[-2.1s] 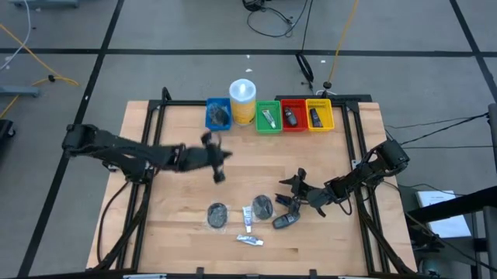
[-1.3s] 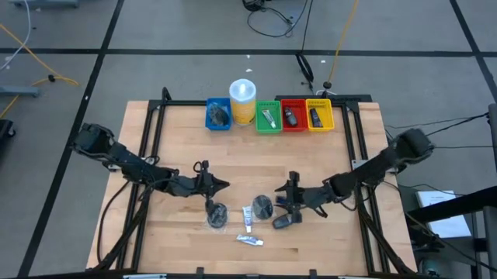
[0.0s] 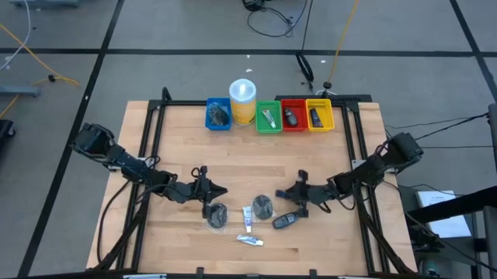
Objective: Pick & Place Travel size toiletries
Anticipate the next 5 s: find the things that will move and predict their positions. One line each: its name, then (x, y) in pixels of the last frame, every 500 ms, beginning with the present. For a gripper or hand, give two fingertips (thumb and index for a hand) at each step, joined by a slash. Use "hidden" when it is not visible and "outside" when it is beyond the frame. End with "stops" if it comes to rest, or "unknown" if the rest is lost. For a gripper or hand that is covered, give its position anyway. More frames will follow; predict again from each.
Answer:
dark navy tube: (287, 195) (300, 125) (315, 116) (315, 117) hidden (315, 117) stops
plastic-wrapped black oval pad: (217, 215) (217, 215) (217, 215) (217, 215) (217, 215) (217, 215) (217, 215) (219, 215) (221, 215) (225, 212) (234, 208)
robot's left gripper: (228, 190)/(228, 191) (228, 190)/(228, 191) (228, 190)/(228, 192) (228, 190)/(228, 192) (228, 191)/(228, 192) (227, 212)/(227, 213) (214, 211)/(213, 216) (217, 210)/(214, 225) (220, 220)/(217, 230) (224, 224)/(224, 224) (233, 212)/(233, 213)
robot's right gripper: (283, 197)/(283, 192) (300, 126)/(302, 124) (314, 110)/(316, 110) (317, 113)/(322, 112) (293, 124)/(300, 119) (278, 192)/(278, 185) (274, 215)/(271, 207) (271, 216)/(268, 204) (271, 215)/(268, 203) (259, 219)/(256, 206) (244, 215)/(241, 203)

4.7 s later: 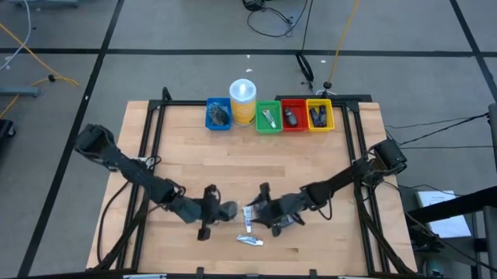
plastic-wrapped black oval pad: (228, 211) (238, 206) (241, 207) (248, 181) (248, 184) (242, 176) (228, 151) (218, 114) stops
robot's left gripper: (229, 217)/(229, 218) (237, 210)/(237, 211) (240, 205)/(237, 215) (231, 182)/(234, 199) (245, 177)/(249, 192) (248, 186)/(249, 188) (224, 146)/(225, 147) (217, 108)/(218, 109) (217, 108)/(218, 109) (211, 99)/(218, 103) (215, 106)/(215, 106)
robot's right gripper: (250, 220)/(247, 205) (242, 212)/(239, 203) (242, 205)/(241, 203) (246, 184)/(246, 182) (246, 187)/(246, 185) (246, 188)/(246, 184) (262, 180)/(263, 172) (276, 175)/(277, 167) stops

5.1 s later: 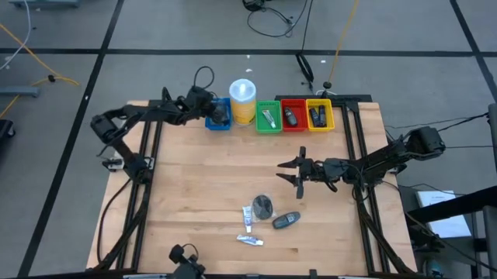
dark grey bottle: (286, 220) (286, 220) (286, 220) (286, 220) (283, 207) (280, 194) (283, 171) (291, 140) (298, 114) stops
robot's left gripper: (214, 106)/(215, 106) (216, 106)/(217, 107) (225, 134)/(226, 135) (229, 185)/(230, 187) (233, 183)/(234, 186) stops
robot's right gripper: (276, 172)/(277, 165) (276, 172)/(277, 165) (277, 185)/(276, 178) (295, 227)/(289, 211) (288, 229)/(283, 212) (278, 219)/(277, 208) (280, 142)/(286, 135) (290, 111)/(298, 109) (291, 112)/(300, 110) (289, 109)/(299, 105) (272, 139)/(279, 130)

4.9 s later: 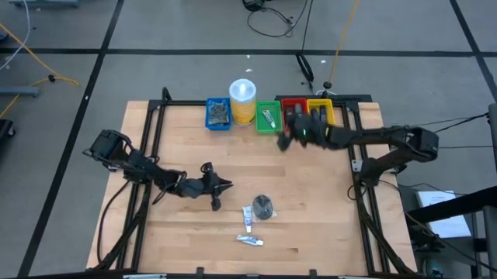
plastic-wrapped black oval pad: (262, 207) (262, 207) (262, 207) (264, 206) (262, 206) (257, 209) (258, 205) (258, 199) (256, 199) (236, 169) (218, 113)
hand on the left: outside outside outside outside outside (125, 9)/(130, 12) (119, 27)/(124, 30) (110, 67)/(116, 70) (83, 134)/(89, 138) (66, 188)/(73, 191) (43, 229)/(50, 232)
robot's left gripper: (233, 183)/(233, 185) (239, 192)/(239, 195) (250, 183)/(251, 185) (260, 194)/(260, 196) (256, 190)/(256, 193) (249, 192)/(249, 195) (258, 197)/(258, 211) (256, 194)/(257, 208) (257, 195)/(257, 200) (231, 171)/(232, 171) (214, 112)/(215, 113)
robot's right gripper: (275, 129)/(283, 121) (275, 209)/(273, 194) (268, 223)/(265, 210) (265, 206)/(265, 195) (263, 210)/(263, 207) (258, 208)/(258, 206) (258, 205)/(258, 203) (258, 198)/(258, 196) (258, 201)/(258, 199) (261, 209)/(261, 201) (261, 208)/(261, 201)

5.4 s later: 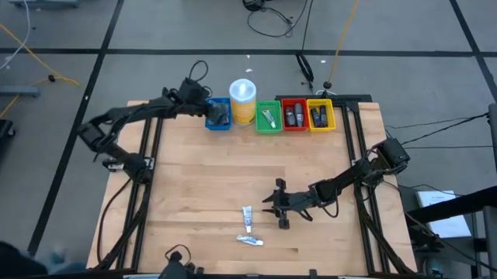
white and blue toothpaste tube: (248, 219) (248, 219) (248, 219) (248, 219) (248, 219) (248, 218) (249, 217) (256, 212) (258, 211) (257, 205) (256, 165)
robot's left gripper: (215, 109)/(216, 110) (208, 100)/(215, 103) (215, 108)/(216, 109) (213, 105)/(214, 106) (224, 147)/(224, 148) (228, 180)/(228, 181) stops
robot's right gripper: (262, 210)/(262, 202) (262, 210)/(262, 203) (262, 210)/(262, 203) (262, 209)/(262, 203) (267, 216)/(265, 209) (252, 216)/(253, 203) (240, 225)/(245, 210) (250, 216)/(253, 203) (257, 218)/(261, 206) (257, 207)/(258, 204) (257, 167)/(258, 165)

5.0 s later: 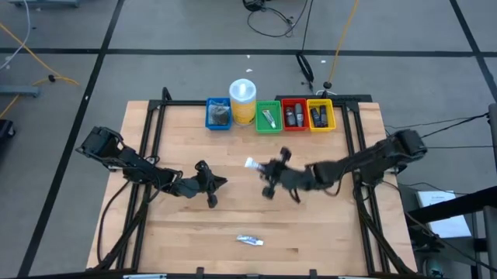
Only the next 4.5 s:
white and blue toothpaste tube: (256, 165) (270, 116) (269, 116) (269, 120) stops
white and blue toothpaste tube: (249, 240) (249, 240) (249, 240) (249, 240) (249, 240) (249, 240) (251, 238) (255, 224) (258, 218) (261, 215)
robot's left gripper: (228, 180)/(228, 181) (227, 177)/(228, 178) (227, 176)/(228, 177) (229, 181)/(229, 182) (236, 220)/(235, 222) (248, 238)/(244, 250) (248, 231)/(246, 240) (251, 221)/(251, 222) (256, 217)/(256, 217) (257, 215)/(258, 216)
robot's right gripper: (257, 167)/(258, 165) (270, 118)/(271, 117) (266, 115)/(267, 115) (263, 116)/(269, 114) (264, 174)/(265, 165) (272, 218)/(272, 209) (271, 224)/(270, 216) (269, 231)/(266, 217) (264, 224)/(263, 211) (263, 218)/(263, 214)

